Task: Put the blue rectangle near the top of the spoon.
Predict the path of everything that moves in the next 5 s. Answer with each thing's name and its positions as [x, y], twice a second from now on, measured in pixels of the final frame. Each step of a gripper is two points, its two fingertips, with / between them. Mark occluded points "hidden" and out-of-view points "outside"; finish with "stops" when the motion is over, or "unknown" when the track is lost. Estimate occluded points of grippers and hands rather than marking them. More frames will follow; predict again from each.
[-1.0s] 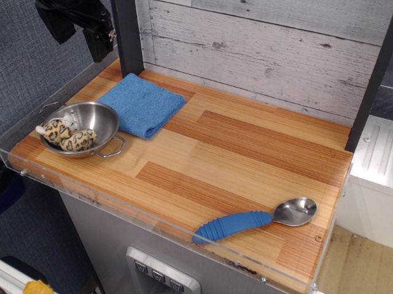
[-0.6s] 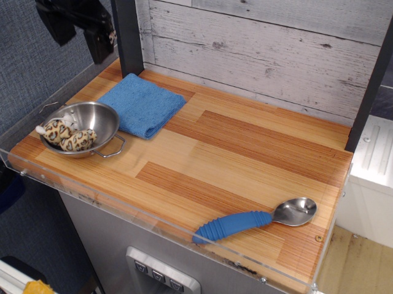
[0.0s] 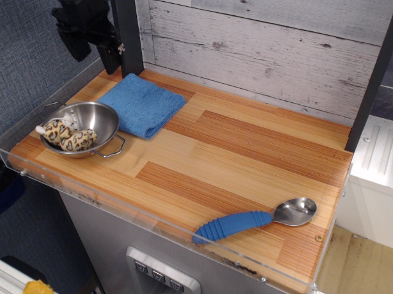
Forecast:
blue folded cloth: [141, 106] [141, 106] [141, 106] [141, 106] [141, 106] [154, 105] [184, 110] [233, 128] [268, 157] [283, 169] [280, 169]
black robot gripper: [80, 60]/[111, 73] [110, 74]/[139, 88] [131, 89]/[159, 104] [130, 100]/[157, 114] [129, 106]/[157, 119] [144, 104]/[172, 118] [176, 107]/[202, 124] [223, 121]/[247, 143] [259, 149]/[281, 178] [272, 152]/[295, 182] [260, 115]/[288, 146]

